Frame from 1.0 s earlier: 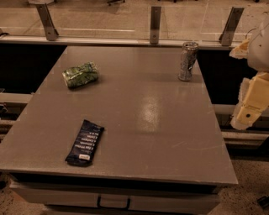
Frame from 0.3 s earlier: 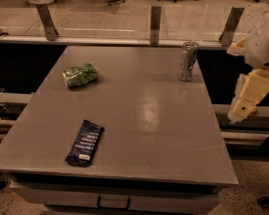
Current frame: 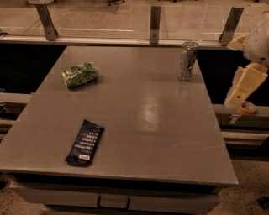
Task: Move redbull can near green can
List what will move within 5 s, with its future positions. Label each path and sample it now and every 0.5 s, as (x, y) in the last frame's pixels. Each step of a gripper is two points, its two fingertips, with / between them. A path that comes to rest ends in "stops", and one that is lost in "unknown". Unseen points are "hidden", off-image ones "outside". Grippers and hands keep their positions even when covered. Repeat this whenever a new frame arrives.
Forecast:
silver redbull can: (188, 61) (188, 61) (188, 61) (188, 61) (187, 61) (188, 58) (190, 49) (176, 52) (153, 52) (148, 55) (132, 59)
robot gripper with yellow fingers: (229, 105)/(229, 46) (212, 89)/(221, 41) (196, 80)/(211, 39) (184, 73)/(200, 42) (177, 68)/(190, 50) (179, 61)/(188, 47) (182, 52)/(190, 39) (168, 55)/(177, 42) (145, 55)/(153, 42) (140, 58)/(147, 46) (125, 62)/(132, 50)

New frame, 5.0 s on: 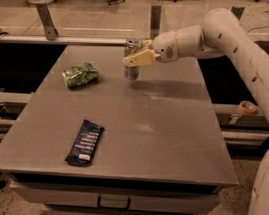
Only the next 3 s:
silver redbull can: (132, 59) (121, 62) (115, 64) (111, 65) (108, 66) stops
robot gripper with yellow fingers: (125, 62)/(132, 50) (114, 64)/(121, 52) (108, 68)/(116, 53) (104, 73)/(113, 54) (100, 78)/(111, 54) (116, 76)/(131, 50) (143, 66)/(162, 37)

